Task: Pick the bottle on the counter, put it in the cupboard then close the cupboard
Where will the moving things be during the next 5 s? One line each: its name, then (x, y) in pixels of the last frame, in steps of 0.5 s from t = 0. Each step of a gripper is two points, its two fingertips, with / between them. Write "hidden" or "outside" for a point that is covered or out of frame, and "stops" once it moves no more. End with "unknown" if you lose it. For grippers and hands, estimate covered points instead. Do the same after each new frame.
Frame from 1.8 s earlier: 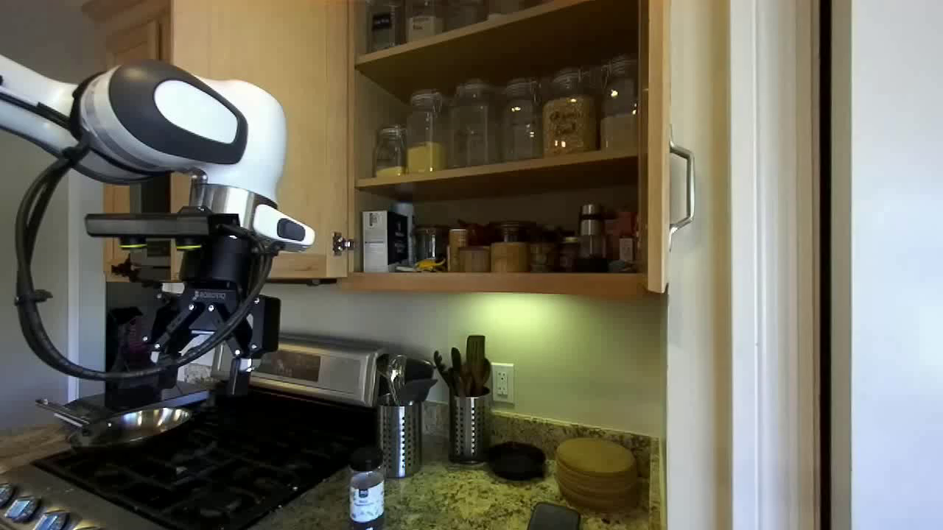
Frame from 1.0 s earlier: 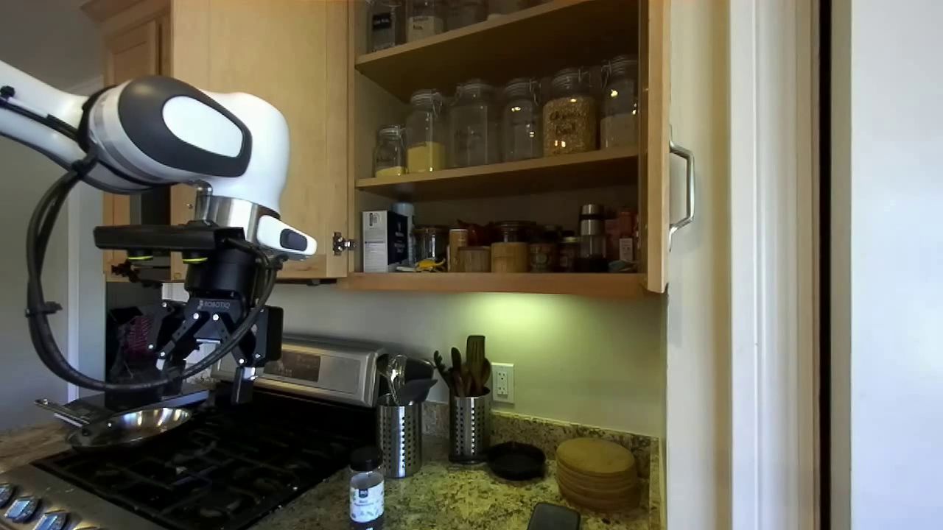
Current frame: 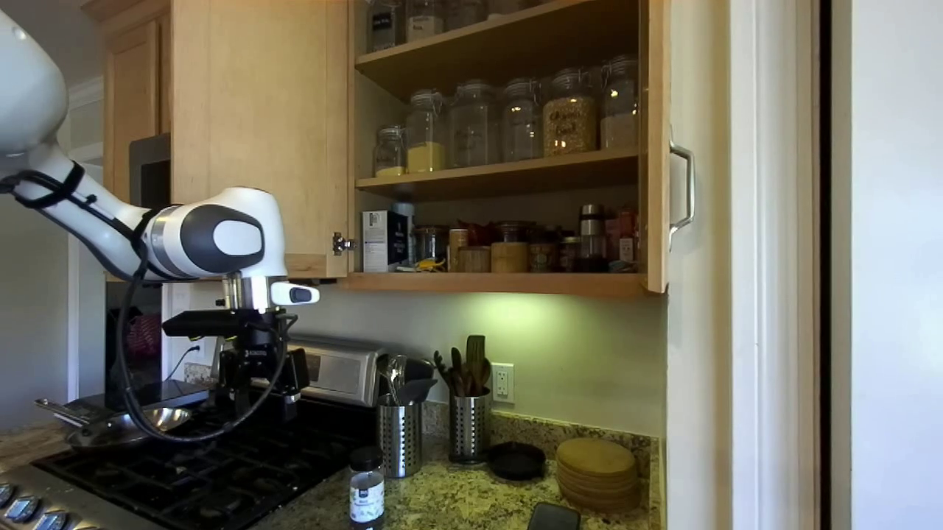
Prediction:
gripper: (290, 418)/(247, 415) (291, 416)/(248, 413) (304, 411)/(265, 409) (330, 437)/(294, 434) (357, 456)/(323, 451) (365, 458)/(333, 453) (367, 457)/(335, 452) (363, 490)/(330, 482) (346, 504)/(314, 494) (362, 504)/(331, 492) (380, 496)/(350, 483)

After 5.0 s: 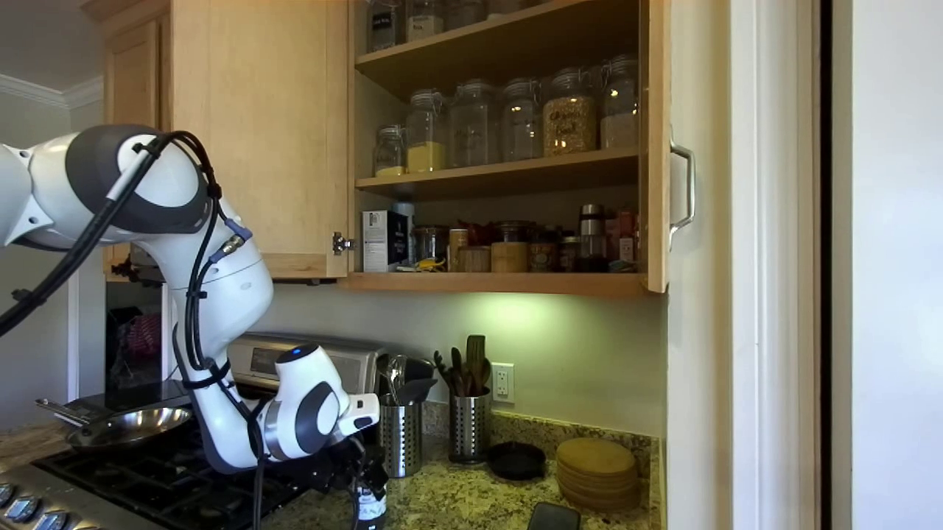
spice bottle with black cap and white label: (370, 492) (370, 492) (371, 490) (367, 487) (367, 482) (372, 478) (378, 461) (392, 425) (406, 389) (413, 342) (417, 290)
gripper: (380, 496)/(350, 483) (377, 496)/(354, 486) (387, 487)/(357, 474) (379, 484)/(353, 470) (372, 483)/(354, 471) (379, 477)/(361, 465) (376, 477)/(358, 466) (389, 439)/(369, 431) (407, 393)/(386, 388) (429, 343)/(408, 341) (424, 289)/(404, 292)

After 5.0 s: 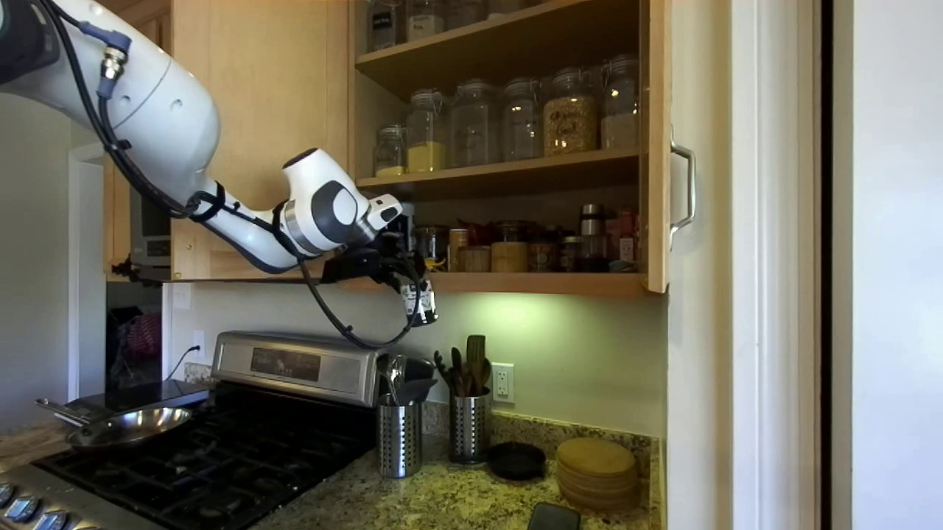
spice bottle with black cap and white label: (417, 290) (392, 255) (377, 231) (392, 236) (405, 239) (408, 238) (413, 239) (424, 242) stops
gripper: (424, 289)/(404, 292) (396, 248)/(376, 252) (385, 228)/(365, 230) (404, 238)/(384, 240) (415, 238)/(395, 239) (419, 226)/(399, 227) (423, 236)/(404, 237) (436, 241)/(417, 241) (440, 240)/(414, 240) (440, 240)/(412, 241) (438, 245)/(409, 247)

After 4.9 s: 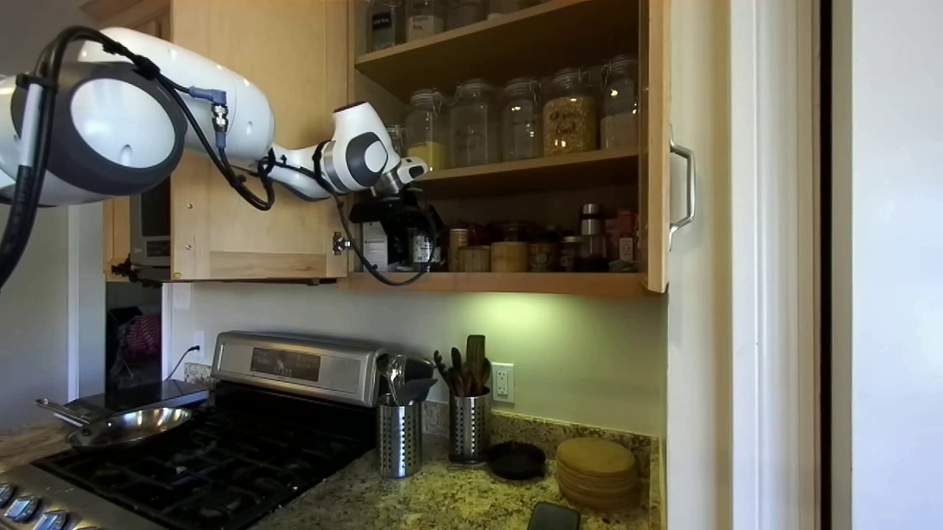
gripper: (439, 245)/(409, 247) (429, 266)/(399, 268) (415, 284)/(383, 287) (383, 355)/(347, 356) (356, 423)/(317, 421) (355, 422)/(314, 419) (346, 389)/(300, 384) (320, 338)/(269, 334) (272, 294)/(218, 293) (227, 270)/(170, 270) (212, 245)/(156, 244)

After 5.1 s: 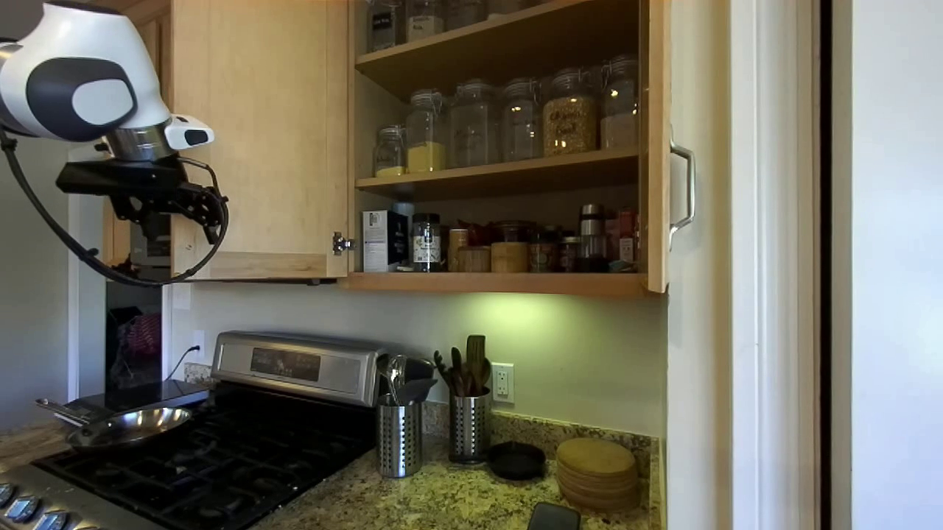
wooden cupboard door with metal handle: (261, 127) (261, 127) (261, 127) (261, 127) (285, 125) (312, 123) (340, 121) (382, 123) (388, 124) stops
gripper: (214, 240)/(160, 238) (195, 230)/(143, 226) (195, 224)/(146, 220) (225, 227)/(181, 227) (232, 225)/(189, 227) (253, 221)/(210, 227) (365, 225)/(329, 241) (407, 245)/(374, 268) (381, 308)/(340, 322) (381, 312)/(338, 325) (406, 312)/(364, 325)

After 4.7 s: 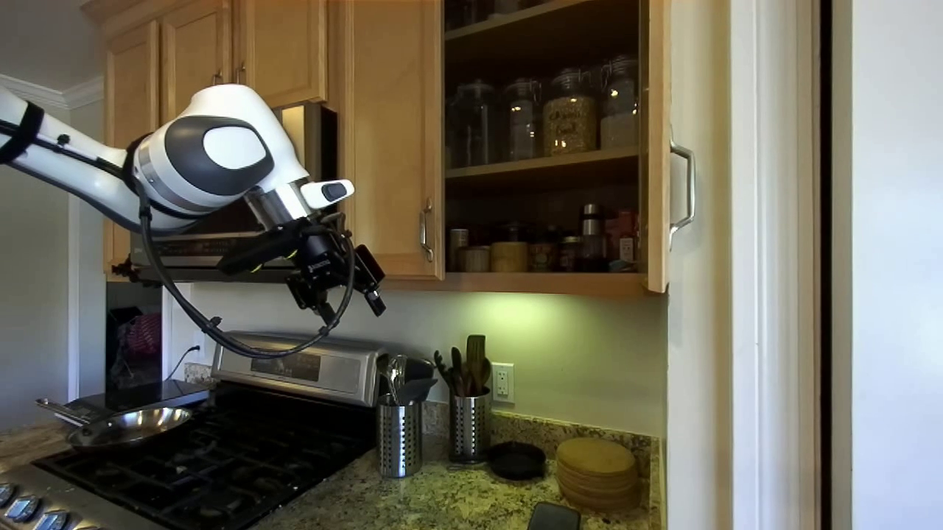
gripper: (381, 312)/(338, 325) (432, 311)/(389, 324) (471, 305)/(434, 318) (492, 299)/(459, 316) (525, 291)/(496, 317) (530, 291)/(501, 318) (588, 268)/(540, 297) (640, 252)/(571, 278) (688, 287)/(603, 298) (686, 300)/(602, 299) (677, 250)/(596, 258)

